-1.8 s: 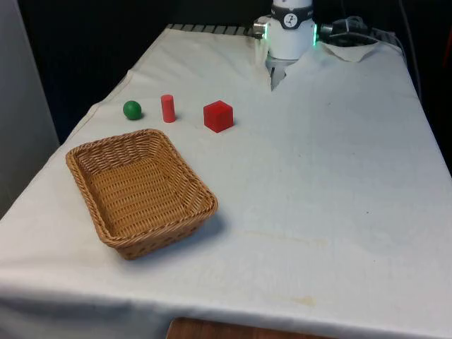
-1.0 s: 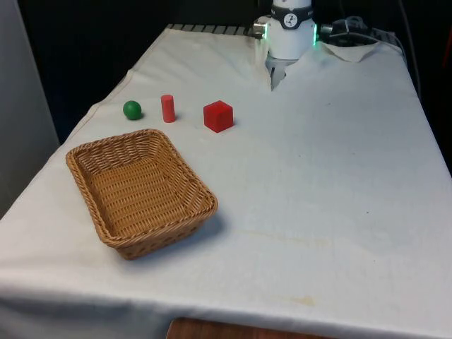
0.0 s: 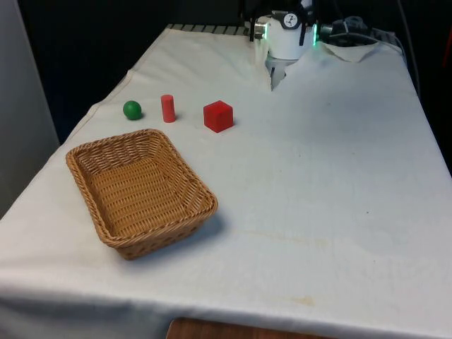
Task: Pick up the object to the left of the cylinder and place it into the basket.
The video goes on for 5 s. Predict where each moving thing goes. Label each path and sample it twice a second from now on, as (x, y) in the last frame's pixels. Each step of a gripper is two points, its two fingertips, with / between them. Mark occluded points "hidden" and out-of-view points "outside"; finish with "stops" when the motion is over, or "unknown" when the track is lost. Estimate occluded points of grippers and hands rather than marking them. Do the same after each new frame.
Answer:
black robot gripper: (251, 40)/(301, 45) (244, 48)/(291, 53) (237, 57)/(281, 63) (229, 69)/(272, 78) (222, 82)/(263, 94) (216, 93)/(254, 107) (214, 96)/(251, 110) (205, 96)/(241, 112) (200, 100)/(235, 116) (200, 108)/(226, 120) (197, 108)/(218, 120)

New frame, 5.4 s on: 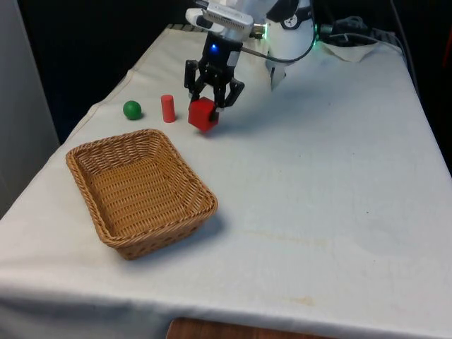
red cube: (203, 114) (189, 109) (176, 101) (164, 95) (153, 92) (148, 93) (146, 112) (143, 135) (141, 152) (136, 162) (132, 171)
black robot gripper: (194, 107)/(213, 120) (179, 101)/(198, 115) (165, 91)/(185, 106) (154, 84)/(173, 100) (144, 80)/(162, 98) (139, 80)/(158, 99) (137, 98)/(155, 119) (135, 121)/(152, 142) (132, 139)/(148, 161) (129, 148)/(143, 171) (125, 153)/(141, 176)

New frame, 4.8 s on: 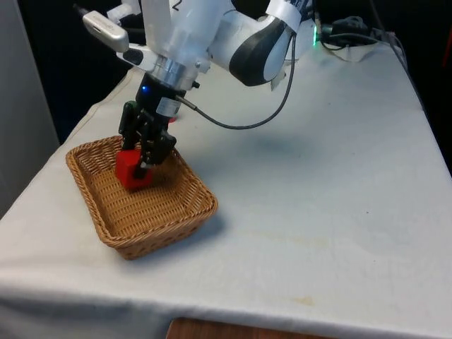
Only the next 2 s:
black robot gripper: (126, 154)/(139, 177) (122, 150)/(144, 176) (117, 136)/(143, 162) (111, 115)/(138, 140) (107, 98)/(134, 122)

